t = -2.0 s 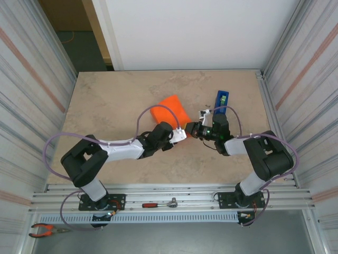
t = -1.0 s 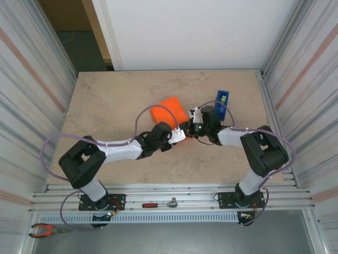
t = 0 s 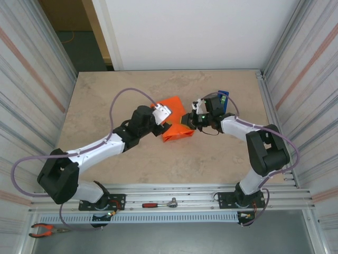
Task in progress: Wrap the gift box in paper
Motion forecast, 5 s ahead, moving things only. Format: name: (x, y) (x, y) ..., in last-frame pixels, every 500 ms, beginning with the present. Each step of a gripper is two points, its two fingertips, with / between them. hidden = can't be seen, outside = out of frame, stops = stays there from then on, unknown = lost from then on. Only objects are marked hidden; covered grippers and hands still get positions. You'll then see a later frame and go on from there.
gift box in orange wrapping paper: (173, 119) (173, 119) (173, 119) (174, 119) (175, 120) (177, 123) (180, 125) (182, 130) (181, 131) stops
robot's left gripper: (160, 111)/(169, 121) (143, 107)/(157, 110) (149, 108)/(161, 106) (153, 107)/(164, 104) (161, 105)/(162, 105) (163, 99)/(164, 99) (176, 104)/(176, 104) (174, 121)/(174, 121) (166, 121)/(173, 129) (148, 117)/(162, 124) (154, 121)/(169, 129)
robot's right gripper: (179, 122)/(180, 123) (185, 113)/(191, 119) (192, 102)/(203, 112) (198, 88)/(208, 101) (196, 85)/(203, 100) (193, 85)/(201, 98) (214, 103)/(223, 114) (213, 114)/(222, 124) (201, 116)/(211, 123) (191, 118)/(205, 121) (188, 122)/(203, 124)

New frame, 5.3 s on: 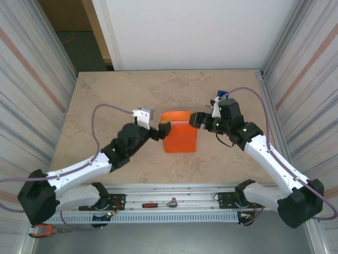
gift box in orange wrapping paper: (180, 131) (180, 131) (179, 129) (178, 122) (177, 123) stops
robot's left gripper: (153, 113)/(169, 119) (151, 105)/(165, 106) (162, 117)/(166, 117) (167, 110)/(167, 110) (148, 111)/(162, 113) (151, 124)/(167, 132) (156, 117)/(172, 126) (155, 111)/(171, 119) (154, 110)/(169, 117) stops
robot's right gripper: (191, 119)/(205, 122) (189, 112)/(202, 115) (192, 119)/(199, 120) (193, 115)/(193, 115) (191, 114)/(195, 115) (189, 113)/(195, 115) (188, 113)/(195, 115) (188, 113)/(194, 114) (189, 115)/(201, 117) (178, 113)/(191, 113) (182, 117)/(193, 116)

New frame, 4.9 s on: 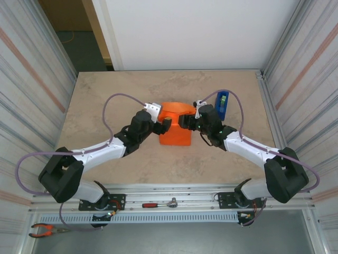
gift box in orange wrapping paper: (176, 123) (176, 123) (174, 125) (174, 129) (172, 129) (172, 129) (172, 131) (170, 132) (169, 132) stops
robot's left gripper: (153, 111)/(168, 118) (155, 111)/(166, 115) (163, 114)/(163, 114) (159, 115)/(166, 117) (134, 101)/(153, 102) (149, 119)/(165, 123) (149, 125)/(164, 127) (146, 126)/(162, 126) (132, 121)/(147, 121) (134, 121)/(151, 122) (144, 122)/(156, 123)
robot's right gripper: (181, 117)/(193, 116) (183, 116)/(192, 116) (186, 116)/(188, 116) (188, 121)/(189, 121) (187, 120)/(187, 120) (186, 120)/(186, 120) (187, 124)/(187, 124) (184, 124)/(185, 124) stops

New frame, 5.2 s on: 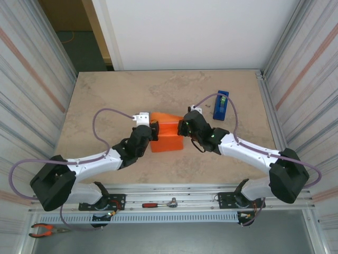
robot's left gripper: (149, 121)/(155, 121) (150, 120)/(154, 120) (151, 120)/(152, 120) (154, 118)/(155, 118) (142, 111)/(154, 111) (148, 120)/(161, 120) (152, 118)/(156, 118) stops
robot's right gripper: (180, 123)/(182, 123) (178, 121)/(191, 123) (176, 125)/(181, 126) (181, 121)/(184, 121) (182, 122)/(184, 122) (182, 122)/(184, 122) (181, 122)/(184, 122) (193, 113)/(203, 116) (196, 122)/(197, 122) (185, 119)/(185, 119) (177, 122)/(178, 122)

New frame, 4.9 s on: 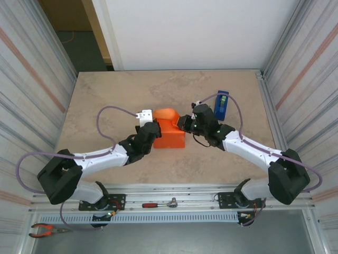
robot's left gripper: (152, 119)/(153, 119) (152, 119)/(153, 119) (149, 114)/(158, 113) (134, 107)/(136, 106) (147, 114)/(148, 114) (158, 121)/(158, 121) (162, 122)/(162, 122) (162, 121)/(162, 121) (162, 121)/(162, 121) (162, 121)/(163, 121) (160, 122)/(163, 122)
robot's right gripper: (178, 121)/(178, 121) (175, 123)/(175, 123) (172, 125)/(172, 125) (172, 125)/(172, 125) (172, 125)/(173, 125) (172, 125)/(173, 125) (172, 125)/(172, 125) (173, 124)/(174, 124) (180, 123)/(180, 123) (177, 127)/(177, 127) (177, 127)/(177, 127)

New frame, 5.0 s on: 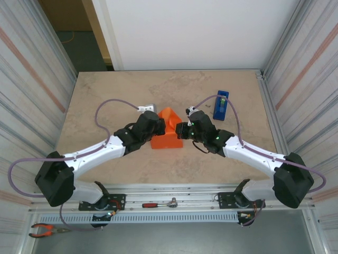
robot's left gripper: (160, 122)/(163, 122) (161, 123)/(168, 122) (162, 122)/(171, 121) (162, 123)/(170, 123) (162, 123)/(170, 123) (162, 123)/(170, 123) (162, 123)/(170, 123) (160, 122)/(168, 122) (145, 101)/(150, 99) (156, 110)/(159, 110) (160, 118)/(161, 117)
robot's right gripper: (177, 127)/(177, 127) (176, 127)/(177, 127) (176, 127)/(177, 127) (185, 123)/(185, 123) (177, 107)/(177, 107) (166, 115)/(166, 115) (170, 118)/(170, 118) stops

